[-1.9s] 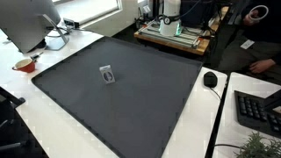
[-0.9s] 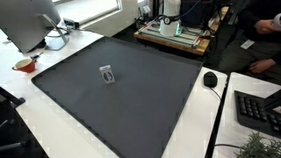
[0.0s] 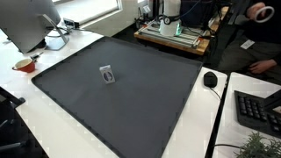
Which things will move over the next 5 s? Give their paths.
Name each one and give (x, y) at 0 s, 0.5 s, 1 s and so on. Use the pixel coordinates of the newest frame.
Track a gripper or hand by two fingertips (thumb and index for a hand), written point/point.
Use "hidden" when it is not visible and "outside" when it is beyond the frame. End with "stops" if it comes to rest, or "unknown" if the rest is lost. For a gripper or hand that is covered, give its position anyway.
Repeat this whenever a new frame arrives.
white VR controller: (263, 14) (264, 27) (254, 39) (261, 24) (260, 34) (265, 31) (258, 35) (259, 32) (269, 23) (257, 32) (260, 31)
hand on the left: (263, 7)/(259, 17) (263, 22)/(262, 32) (256, 37)/(253, 44) (260, 19)/(253, 29) (258, 32)/(258, 41) (264, 27)/(260, 37) (256, 31)/(255, 41) (257, 28)/(257, 38) (265, 20)/(264, 29) (254, 30)/(254, 37) (257, 29)/(257, 36)
gripper: outside outside (143, 13)/(158, 15) (137, 20)/(150, 22) (136, 30)/(146, 27) (140, 47)/(145, 40) (142, 50)/(146, 42) (133, 61)/(133, 50) (132, 67)/(132, 56) (127, 72)/(126, 61) (123, 79)/(122, 68)

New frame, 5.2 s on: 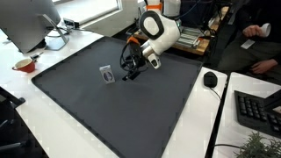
small white and purple box: (107, 75) (107, 75) (107, 75) (106, 74) (105, 74) (104, 73) (102, 69) (102, 67) (102, 66) (102, 66) (103, 68)
white VR controller: (263, 30) (256, 34) (256, 33) (258, 30) (259, 27) (261, 24) (263, 22) (263, 22) (262, 22) (262, 23) (260, 25)
hand on the left: (260, 28)/(260, 36) (253, 32)/(253, 38) (253, 31)/(254, 38) (255, 27)/(255, 35) (256, 24)/(256, 31) (257, 21)/(257, 28) (259, 19)/(258, 27) (259, 19)/(257, 27) (259, 20)/(258, 27) (259, 20)/(257, 27) (257, 22)/(256, 29)
gripper: (123, 79)/(121, 68) (118, 82)/(116, 71) (114, 85)/(113, 76) (111, 83)/(111, 80) (110, 82)/(110, 79) (109, 81)/(108, 78) (107, 77)/(107, 74) (107, 75)/(107, 72) stops

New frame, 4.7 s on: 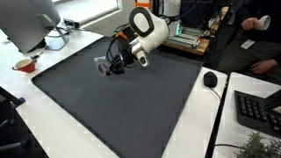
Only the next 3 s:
small white and purple box: (102, 66) (104, 69) (106, 72) (106, 74) stops
white VR controller: (262, 23) (259, 26) (257, 28) (257, 28) (259, 25) hidden hidden
hand on the left: (258, 21)/(256, 28) (255, 24)/(255, 31) (253, 26)/(254, 33) (253, 26)/(253, 33) (255, 23)/(255, 30) outside outside
gripper: (107, 74)/(107, 72) (109, 76)/(108, 73) (111, 79)/(110, 76) (111, 81)/(111, 78) (112, 83)/(111, 77) (121, 83)/(118, 73) (139, 66)/(134, 60)

